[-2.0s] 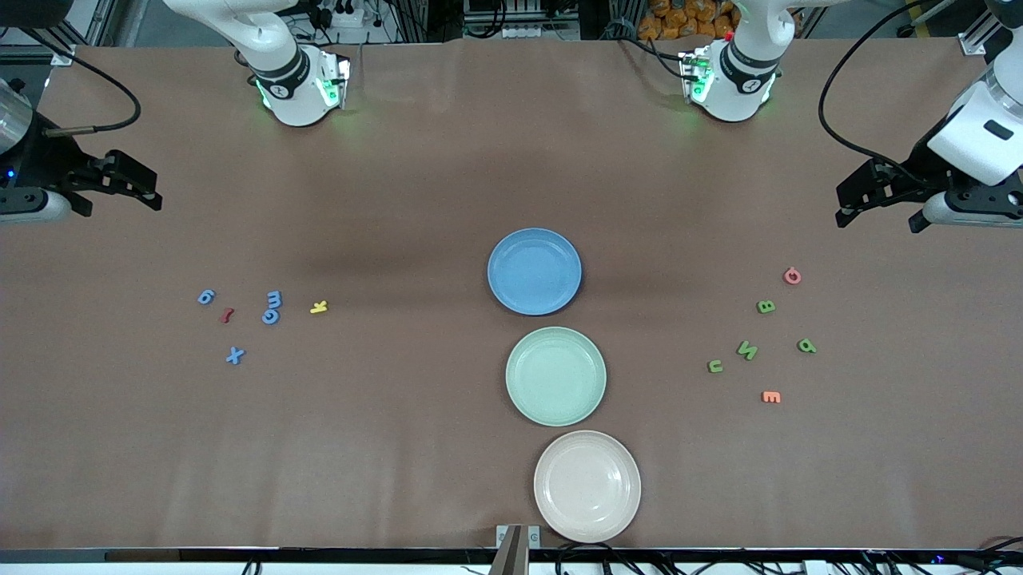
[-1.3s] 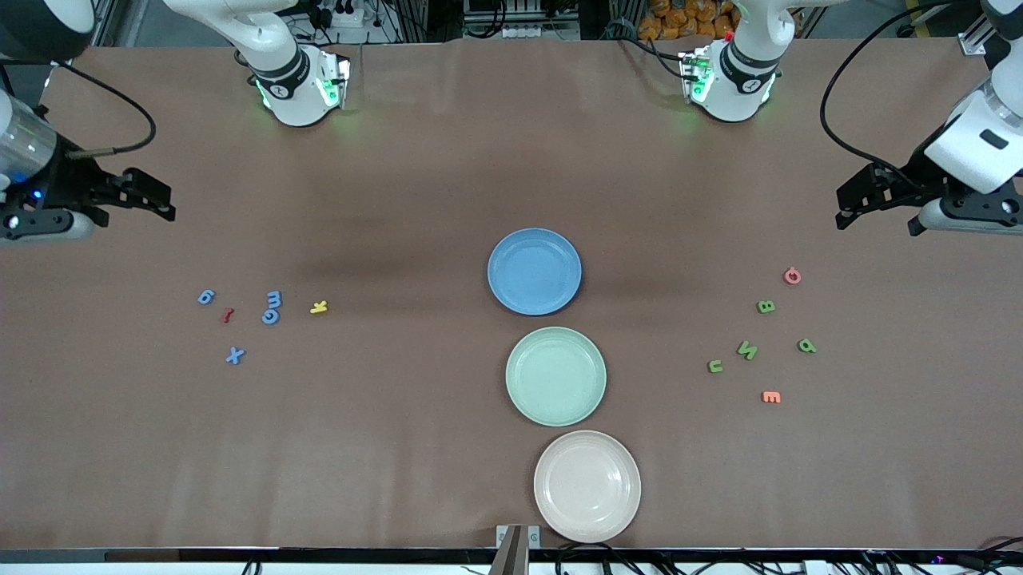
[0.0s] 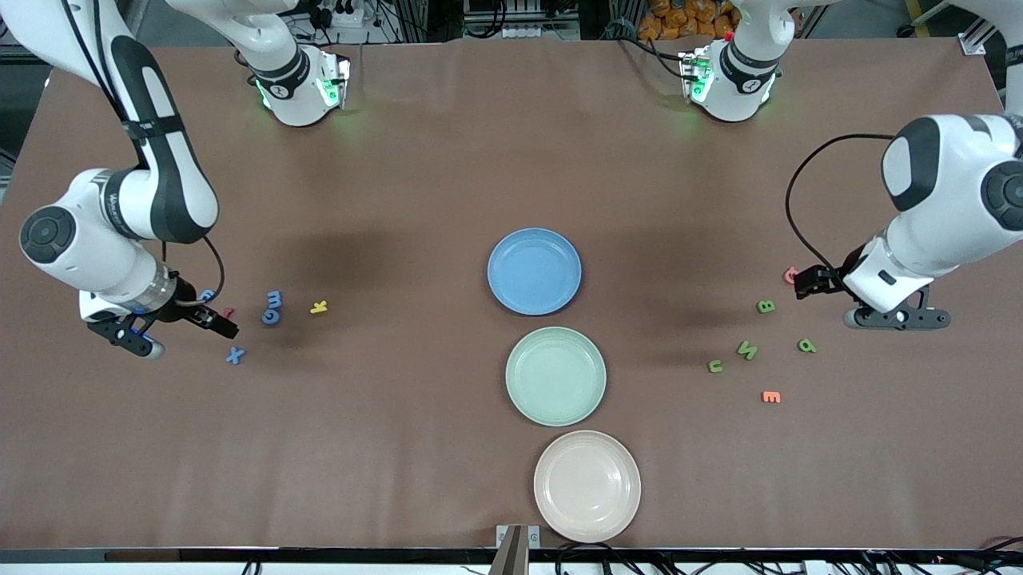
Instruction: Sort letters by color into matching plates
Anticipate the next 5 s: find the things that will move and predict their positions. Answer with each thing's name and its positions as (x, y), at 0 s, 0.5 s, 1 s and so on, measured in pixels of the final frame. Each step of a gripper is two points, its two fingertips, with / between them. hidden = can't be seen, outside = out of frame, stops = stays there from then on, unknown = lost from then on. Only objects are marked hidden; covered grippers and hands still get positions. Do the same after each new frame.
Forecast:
blue letter X: (235, 355) (235, 355) (235, 355) (235, 355) (235, 355) (235, 355) (235, 355) (247, 350) (268, 343) (289, 336) (374, 311)
robot's left gripper: (799, 296)/(851, 296) (813, 322)/(859, 315) (810, 345)/(843, 320) (809, 354)/(838, 327) (811, 363)/(835, 332) (804, 371)/(827, 340) (804, 370)/(827, 339) (799, 365)/(823, 335) (796, 365)/(820, 336) (796, 364)/(818, 337) (803, 358)/(810, 350)
robot's right gripper: (196, 315)/(232, 333) (210, 324)/(244, 338) (215, 331)/(249, 341) (210, 347)/(242, 355) (215, 353)/(244, 361) (220, 352)/(245, 359) (222, 352)/(244, 358) (227, 354)/(240, 357) (233, 347)/(246, 349) (268, 335)/(282, 337) (374, 306)/(388, 309)

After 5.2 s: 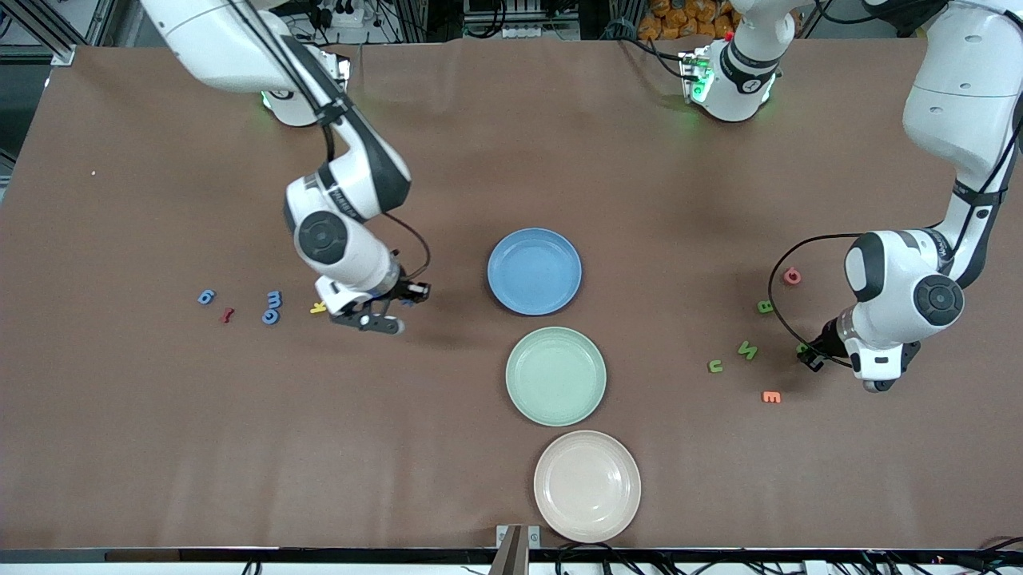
blue letter X: (411, 300) (472, 272) (509, 252) stops
green letter P: (804, 350) (797, 353) (781, 357) (714, 356) (641, 349) (594, 346) (586, 354) (578, 361) stops
robot's left gripper: (803, 358)/(810, 350) (798, 362)/(805, 354) (780, 370)/(788, 362) (708, 372)/(714, 363) (639, 360)/(646, 351) (588, 349)/(597, 341) (581, 358)/(593, 348) (581, 374)/(613, 350) (647, 397)/(680, 372) (676, 382)/(716, 368) (689, 379)/(730, 368)
robot's right gripper: (402, 296)/(416, 298) (466, 264)/(480, 266) (498, 244)/(511, 248) (497, 242)/(524, 251) (443, 244)/(483, 262) (340, 252)/(385, 261) (272, 273)/(315, 272) (242, 287)/(283, 277) (242, 297)/(274, 287) (253, 295)/(281, 288) (263, 295)/(287, 289)

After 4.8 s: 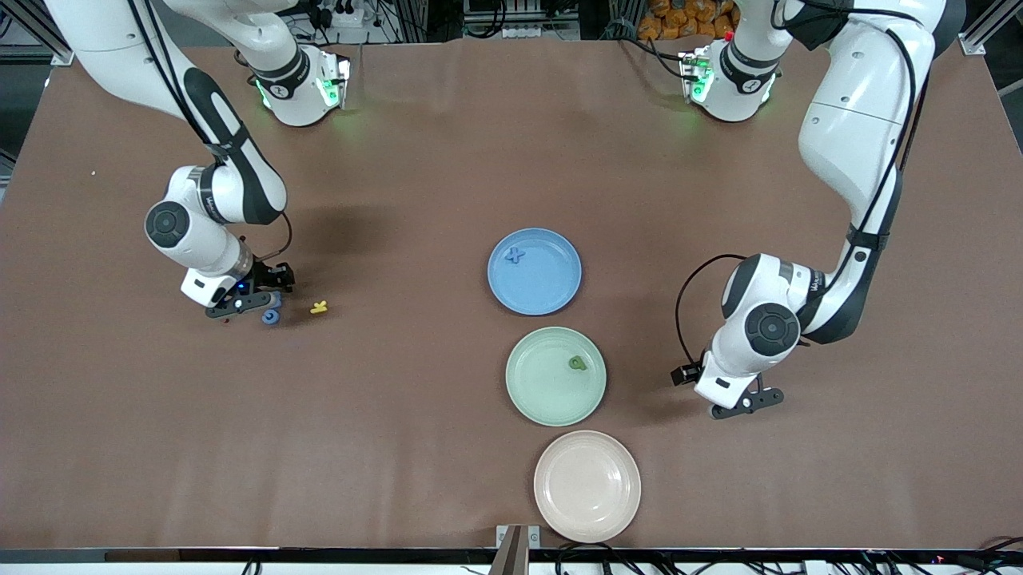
blue letter E: (273, 299) (275, 300) (276, 300) (273, 299) (310, 294) (373, 287) (433, 272) (493, 258) (513, 252) (515, 253) (506, 265)
robot's left gripper: (684, 380)/(725, 368) (688, 374)/(729, 364) (689, 367)/(730, 361) (690, 365)/(730, 360) (688, 367)/(729, 361) (688, 370)/(729, 364) (694, 370)/(721, 366) (703, 369)/(715, 367) (693, 372)/(705, 369) (658, 369)/(669, 364) (615, 355)/(626, 349)
robot's right gripper: (261, 295)/(288, 288) (266, 296)/(282, 292) (269, 294)/(279, 292) (268, 291)/(279, 289) (305, 285)/(316, 284) (369, 278)/(380, 279) (441, 264)/(451, 267) (494, 248)/(505, 252) (512, 242)/(522, 246) (514, 240)/(530, 246) (499, 239)/(537, 252)

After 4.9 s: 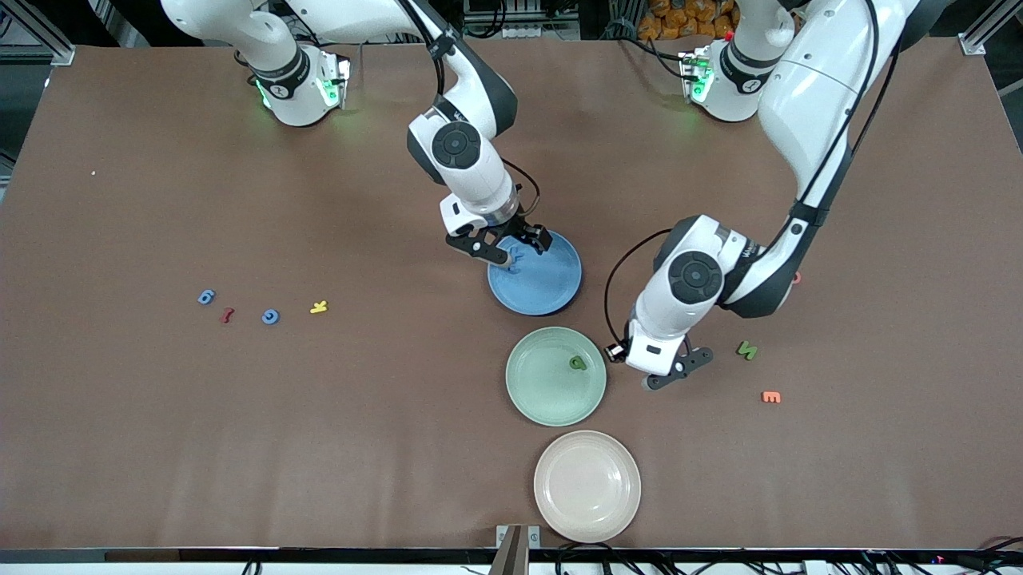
robot's left gripper: (621, 358)/(632, 352) (592, 344)/(602, 338) (574, 344)/(584, 337) (550, 347)/(561, 338) (556, 361)/(585, 340) (626, 377)/(663, 356) (715, 392)/(747, 363) (737, 386)/(759, 351) (728, 375)/(750, 343) stops
robot's right gripper: (503, 237)/(539, 250) (442, 245)/(484, 258) (301, 249)/(344, 256) (221, 262)/(260, 275) (216, 289)/(252, 300) (238, 302)/(271, 311) (251, 308)/(279, 315) (254, 309)/(281, 316) (261, 310)/(285, 316) (268, 314)/(283, 317) (270, 313)/(283, 316)

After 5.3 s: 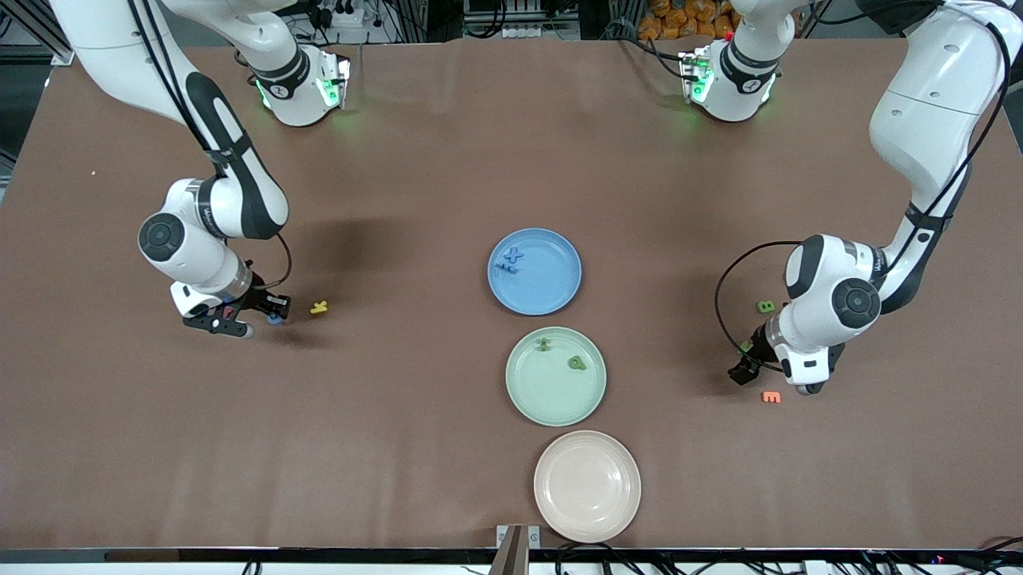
round blue letter G: (275, 316) (295, 308) (345, 291) (399, 272) (454, 253) (497, 250) (508, 256) (509, 263) (505, 270) stops
green letter N: (746, 350) (746, 350) (745, 353) (743, 357) (742, 360) (710, 364) (653, 355) (595, 341) (568, 343) (552, 354) (556, 379)
robot's left gripper: (734, 374)/(754, 342) (734, 373)/(754, 341) (737, 368)/(751, 346) (742, 363)/(750, 351) (739, 372)/(748, 360) (708, 376)/(718, 365) (645, 369)/(655, 359) (593, 355)/(605, 345) (561, 353)/(572, 343) (545, 361)/(561, 346) (550, 373)/(579, 345)
robot's right gripper: (270, 312)/(283, 314) (288, 303)/(302, 305) (328, 288)/(342, 291) (379, 274)/(392, 278) (450, 247)/(463, 252) (498, 239)/(510, 245) (506, 249)/(519, 255) (500, 249)/(523, 261) (491, 255)/(516, 269) (458, 259)/(485, 273) (382, 275)/(411, 289)

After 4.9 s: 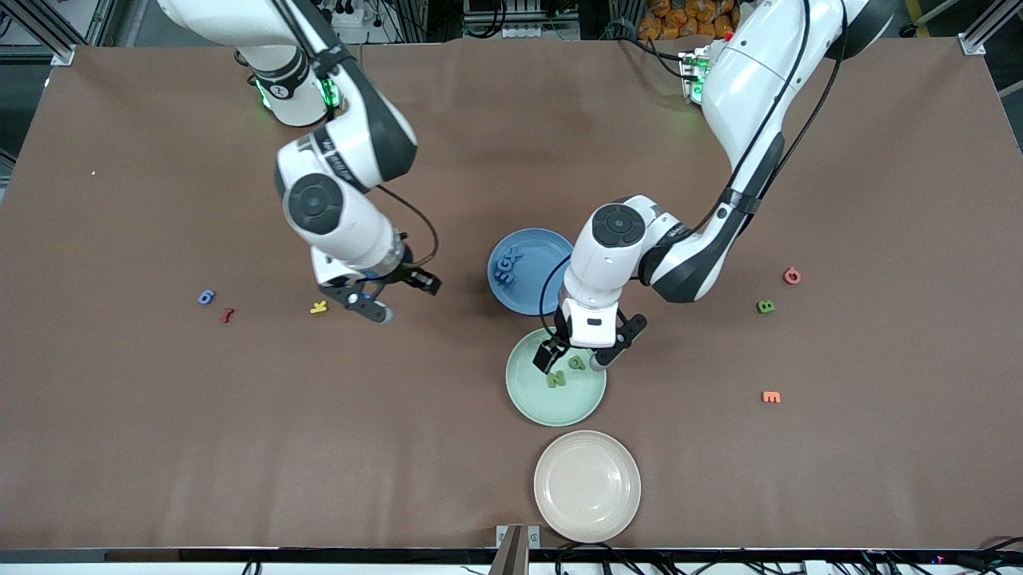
robot's left gripper: (545, 370)/(575, 343) (588, 382)/(617, 355) (643, 375)/(678, 354) (703, 354)/(742, 342) (736, 334)/(776, 326) (745, 318)/(785, 309) (754, 315)/(790, 304) (745, 310)/(780, 296) (747, 308)/(782, 295) (748, 314)/(783, 300) (751, 315)/(777, 305)
robot's right gripper: (400, 274)/(429, 288) (315, 269)/(345, 280) (262, 261)/(292, 270) (200, 269)/(229, 269) (193, 270)/(221, 263) (181, 266)/(208, 255) (187, 272)/(212, 255) (182, 279)/(207, 262) (184, 291)/(209, 271) (186, 293)/(211, 271) (188, 298)/(212, 275)

